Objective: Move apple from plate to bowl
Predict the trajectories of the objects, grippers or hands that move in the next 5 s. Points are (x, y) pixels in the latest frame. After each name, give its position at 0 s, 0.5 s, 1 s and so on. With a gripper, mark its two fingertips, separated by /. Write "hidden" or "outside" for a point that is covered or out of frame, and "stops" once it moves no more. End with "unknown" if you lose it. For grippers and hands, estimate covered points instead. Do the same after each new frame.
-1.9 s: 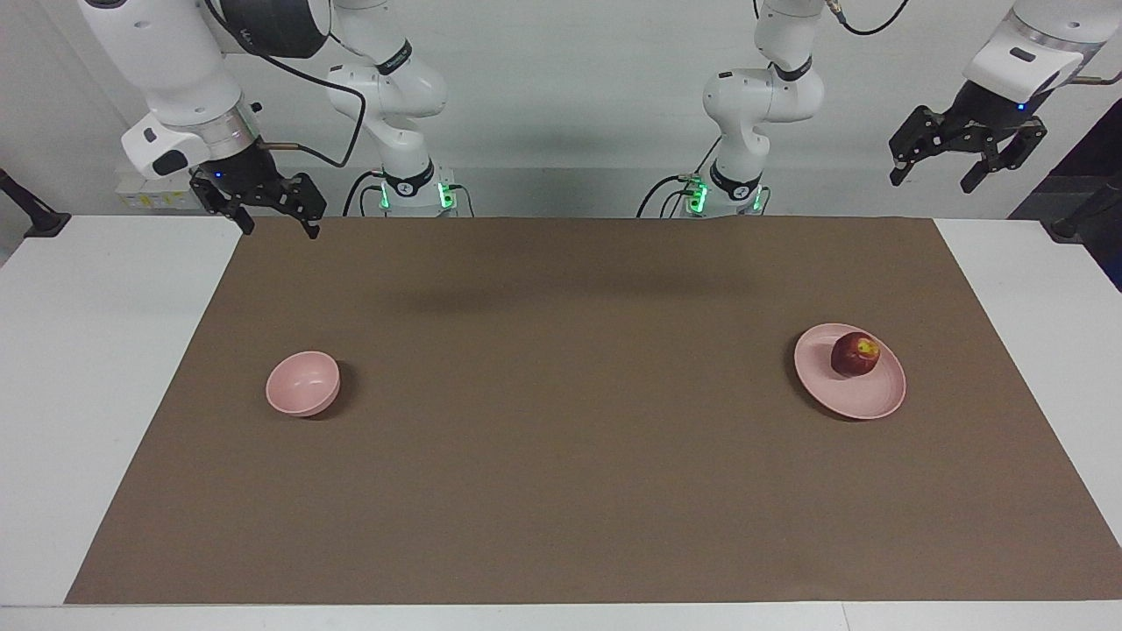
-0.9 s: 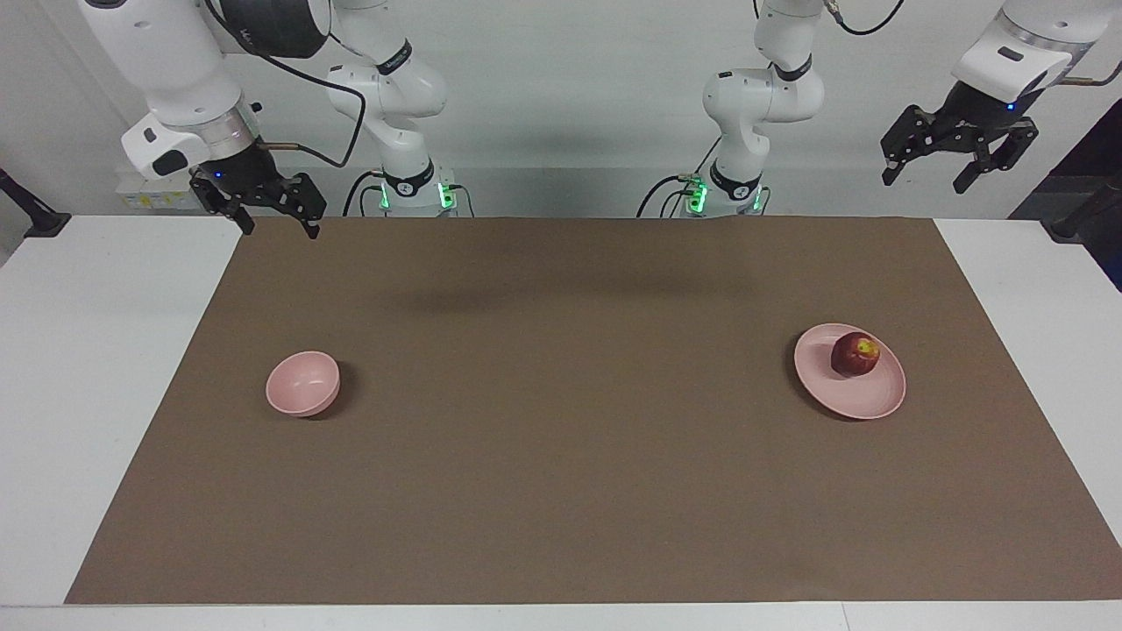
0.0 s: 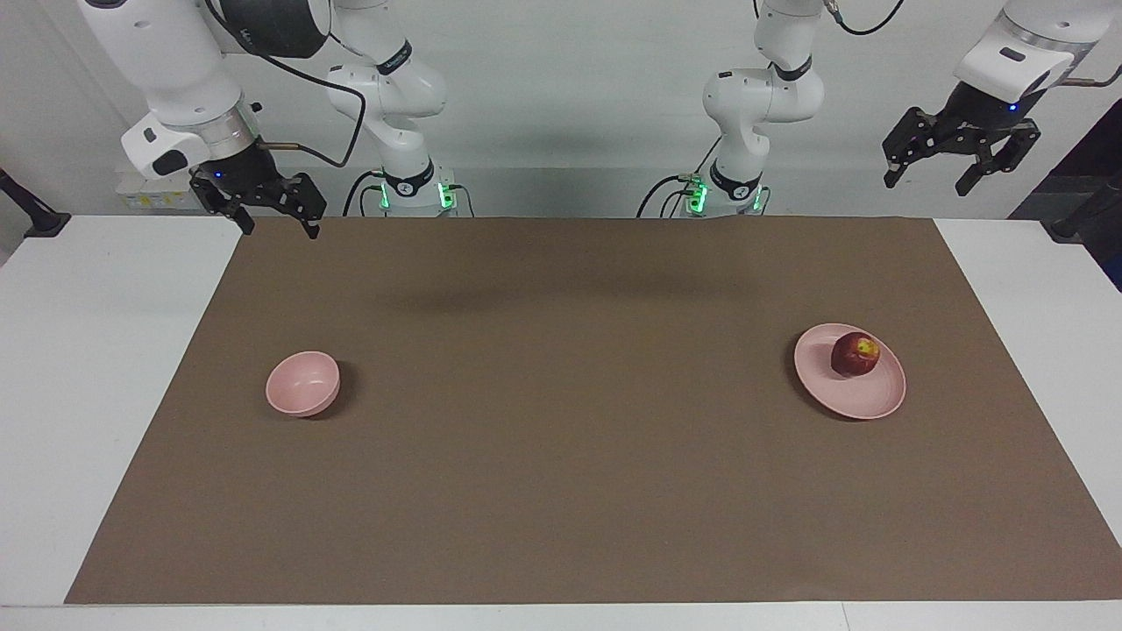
red apple: (856, 354) (856, 354) (856, 354) (856, 354) (856, 354) (859, 355) (859, 355) (857, 353) (851, 348) (790, 343) (707, 328)
robot's left gripper: (893, 182)/(959, 189) (890, 212)/(955, 218) (890, 259)/(949, 268) (877, 302)/(933, 310) (852, 338)/(902, 344) (849, 358)/(898, 362) (837, 355)/(881, 359) (838, 357)/(876, 360) (834, 347)/(873, 353) (778, 339)/(812, 350) (689, 322)/(719, 337)
robot's right gripper: (252, 229)/(312, 233) (252, 229)/(312, 233) (252, 229)/(312, 233) (252, 229)/(312, 233) (252, 229)/(312, 233) (252, 229)/(312, 233) (260, 230)/(320, 233) (322, 227)/(376, 233) (381, 235)/(427, 246) (430, 235)/(469, 252) (458, 240)/(491, 260)

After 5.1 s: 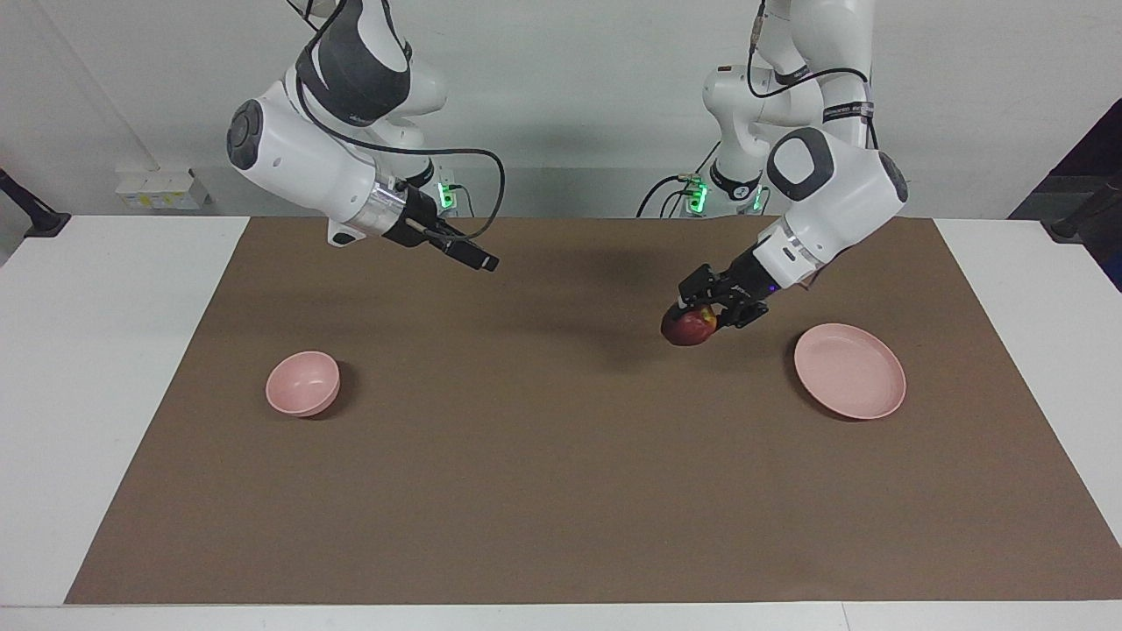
red apple: (689, 324) (645, 317) (607, 308) (587, 300) (584, 298) (587, 298) (589, 298) (589, 298) (589, 299) (580, 312) (553, 338)
robot's left gripper: (674, 318)/(704, 333) (629, 310)/(657, 326) (591, 298)/(617, 315) (570, 289)/(596, 306) (570, 290)/(596, 307) (571, 291)/(597, 307) (572, 291)/(598, 308) (572, 291)/(598, 307) (572, 287)/(606, 309) (599, 299)/(637, 319) (678, 315)/(724, 329)
robot's right gripper: (463, 241)/(493, 264) (503, 253)/(520, 285) (541, 277)/(548, 318) (555, 295)/(558, 337) (564, 296)/(566, 335) (583, 285)/(586, 323) (585, 287)/(588, 318) (585, 286)/(588, 318) (585, 288)/(588, 320) (577, 301)/(581, 330) (546, 329)/(550, 356)

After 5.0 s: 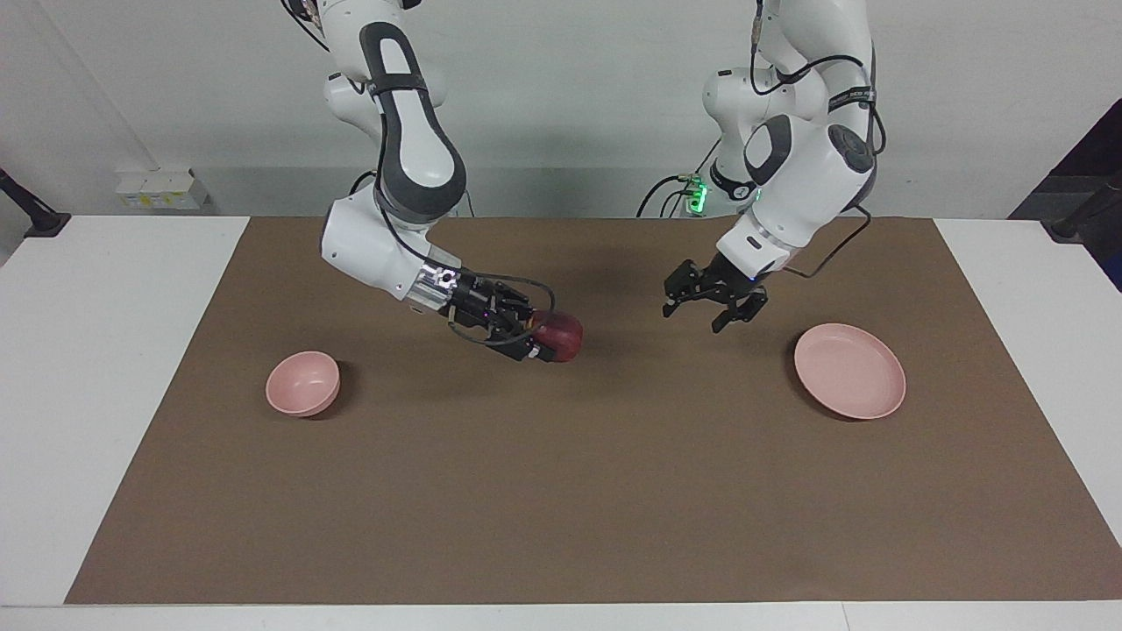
red apple: (556, 337) (527, 349) (478, 372) (428, 382) (365, 389) (323, 382) (302, 365) (299, 367) (307, 379) stops
robot's left gripper: (671, 315)/(717, 329) (755, 300)/(811, 310) (799, 265)/(861, 275) (840, 246)/(904, 256) (870, 223)/(936, 231) (877, 221)/(944, 228) stops
robot's right gripper: (548, 328)/(551, 355) (513, 342)/(527, 363) (462, 365)/(484, 383) (398, 380)/(433, 397) (341, 384)/(378, 403) (296, 376)/(328, 396) (276, 352)/(303, 374) (283, 356)/(306, 379) (282, 365)/(309, 393) (275, 358)/(307, 387) (284, 345)/(332, 362)

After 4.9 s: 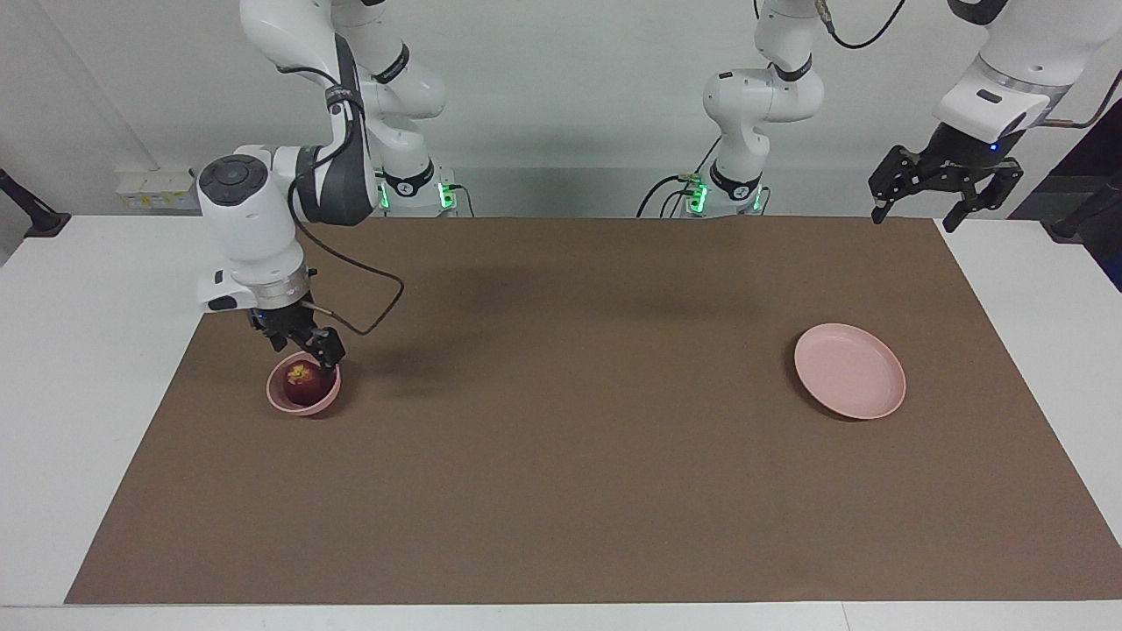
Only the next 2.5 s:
robot's right gripper: (283, 348)/(328, 369) (282, 314)/(338, 323) (278, 249)/(338, 256) (276, 226)/(337, 231) stops

